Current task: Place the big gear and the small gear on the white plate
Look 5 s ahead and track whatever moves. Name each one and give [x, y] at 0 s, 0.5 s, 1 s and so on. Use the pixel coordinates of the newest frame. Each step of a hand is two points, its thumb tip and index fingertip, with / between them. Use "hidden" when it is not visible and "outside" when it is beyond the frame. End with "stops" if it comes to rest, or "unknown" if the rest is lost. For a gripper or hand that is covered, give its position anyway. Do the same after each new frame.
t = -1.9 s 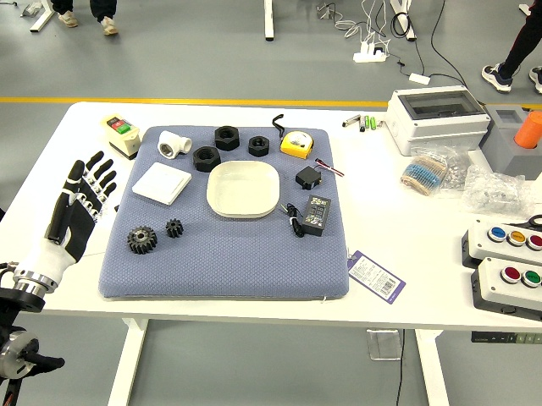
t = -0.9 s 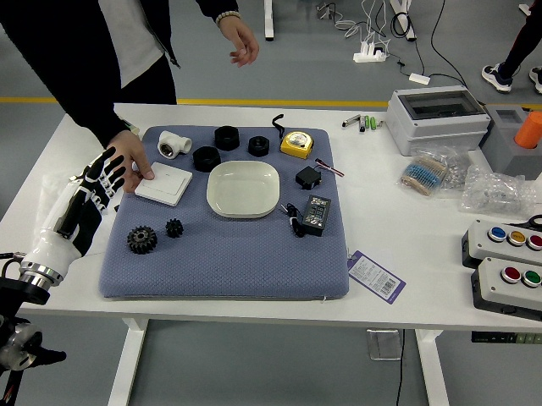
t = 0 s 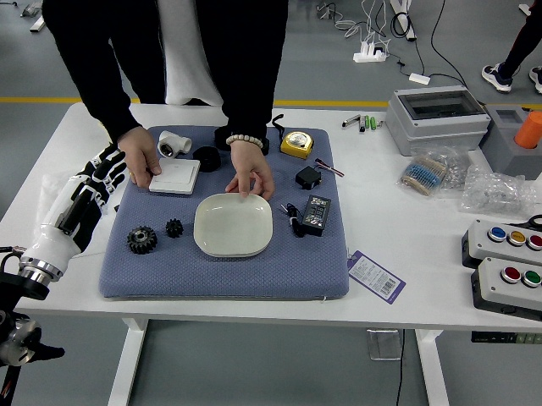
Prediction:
black and white robot hand: [108, 162]/[116, 146] [138, 162]/[144, 142] [168, 162]/[173, 137] [192, 160]/[198, 133] [180, 160]/[197, 135] [171, 165]/[192, 148] [167, 163]/[187, 149] [158, 181]/[173, 155] [145, 232]/[163, 190] [144, 252]/[161, 208] [146, 256]/[157, 225]
human hand on the left: [158, 173]/[147, 186] [148, 151]/[138, 165] [137, 130]/[128, 145] [139, 128]/[129, 141] [157, 169]/[148, 182] [151, 166]/[141, 180] [151, 165]/[141, 179] [156, 166]/[144, 176] [157, 166]/[142, 175] [149, 163]/[143, 176] [113, 82]/[118, 93]
human hand on the right: [227, 189]/[244, 198] [225, 166]/[237, 177] [223, 143]/[230, 155] [211, 128]/[222, 146] [196, 131]/[215, 159] [212, 146]/[219, 169] [224, 148]/[242, 173] [220, 150]/[235, 173] [215, 152]/[228, 173] [227, 142]/[248, 173] [265, 97]/[277, 107]

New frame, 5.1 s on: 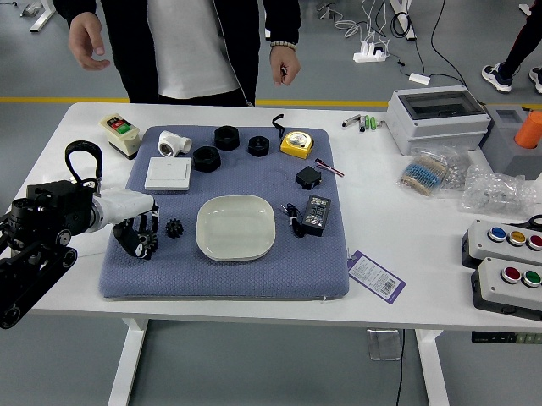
big black gear: [144, 241] [145, 243] [166, 222] [228, 214] [246, 218] [256, 242] stops
black and white robot hand: [147, 256]/[155, 230] [148, 258]/[154, 233] [170, 238]/[176, 212] [230, 230]/[239, 203] [249, 233]/[257, 208] [250, 229]/[263, 180] [196, 214]/[217, 166] [172, 219]/[188, 198] [163, 228]/[180, 211] [164, 235]/[181, 218] [168, 243]/[187, 217]
human hand on the left: [101, 52]/[108, 63] [98, 40]/[107, 49] [48, 35]/[23, 22] [126, 89]/[119, 92] [133, 96]/[130, 100] stops
human hand on the right: [278, 82]/[285, 83] [234, 47]/[240, 47] [252, 59]/[257, 62] [257, 67]/[262, 70] stops

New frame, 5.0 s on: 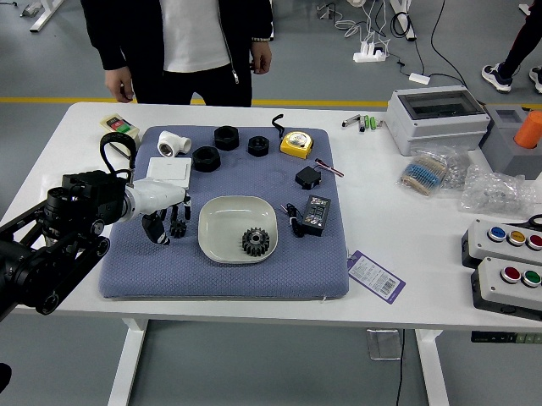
small black gear: [178, 228] [175, 228] [175, 228] [175, 228] [175, 228] [174, 221] [200, 209] [234, 211] [221, 216] stops
black and white robot hand: [168, 243]/[187, 217] [177, 242]/[194, 211] [178, 245]/[192, 212] [175, 238]/[188, 217] [173, 236]/[185, 220] [173, 229]/[184, 215] [198, 219]/[209, 202] [231, 223]/[242, 206] [219, 225]/[229, 206] [226, 219]/[232, 185] [242, 168]/[245, 131]
human hand on the left: [130, 96]/[127, 101] [130, 96]/[127, 101] [130, 96]/[128, 101] [131, 96]/[129, 101] [132, 96]/[129, 101] [133, 95]/[129, 100] [135, 92]/[133, 97] [127, 79]/[125, 83] [82, 67]/[85, 72] outside outside
human hand on the right: [256, 70]/[260, 74] [256, 70]/[260, 74] [256, 69]/[260, 73] [255, 69]/[261, 70] [255, 69]/[261, 69] [257, 69]/[263, 69] [260, 69]/[266, 69] [251, 69]/[258, 70] [177, 71]/[184, 72] [68, 78]/[76, 80] outside

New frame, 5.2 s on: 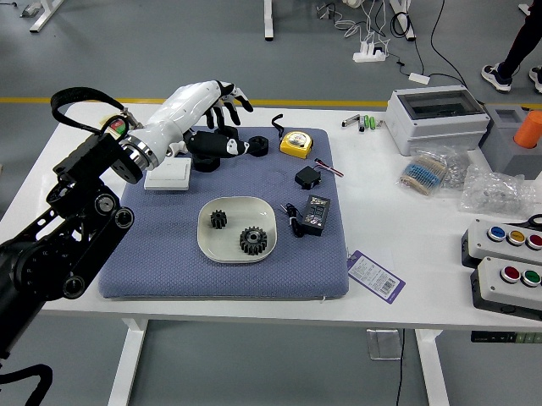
black and white robot hand: [248, 147]/[251, 110] [212, 153]/[208, 139] [141, 133]/[163, 135] [90, 135]/[121, 136] [71, 147]/[100, 144] [75, 155]/[104, 151] [74, 159]/[104, 155] [70, 159]/[102, 156] [68, 158]/[100, 156] stops

